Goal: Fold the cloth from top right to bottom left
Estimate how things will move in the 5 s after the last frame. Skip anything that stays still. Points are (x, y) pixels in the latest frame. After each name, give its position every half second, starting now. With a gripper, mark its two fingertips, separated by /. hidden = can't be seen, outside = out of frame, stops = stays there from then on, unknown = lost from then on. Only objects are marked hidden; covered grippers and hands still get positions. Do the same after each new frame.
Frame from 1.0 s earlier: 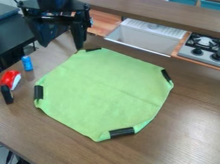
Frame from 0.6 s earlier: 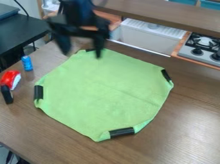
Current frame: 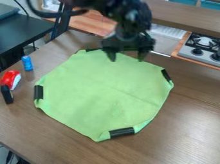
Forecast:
green cloth with black taped corners: (102, 93) (102, 93) (102, 93) (102, 93) (102, 93) (102, 94) (100, 96) (92, 97) (83, 96) (74, 95) (67, 98)
black robot gripper: (113, 62)/(140, 62) (140, 63)/(166, 61) (155, 71)/(179, 71) (154, 76)/(176, 76) (153, 81)/(173, 81) (158, 78)/(165, 77) (147, 69)/(153, 68) (114, 67)/(120, 66) (76, 71)/(82, 72) (44, 76)/(51, 77) (31, 79)/(43, 79)

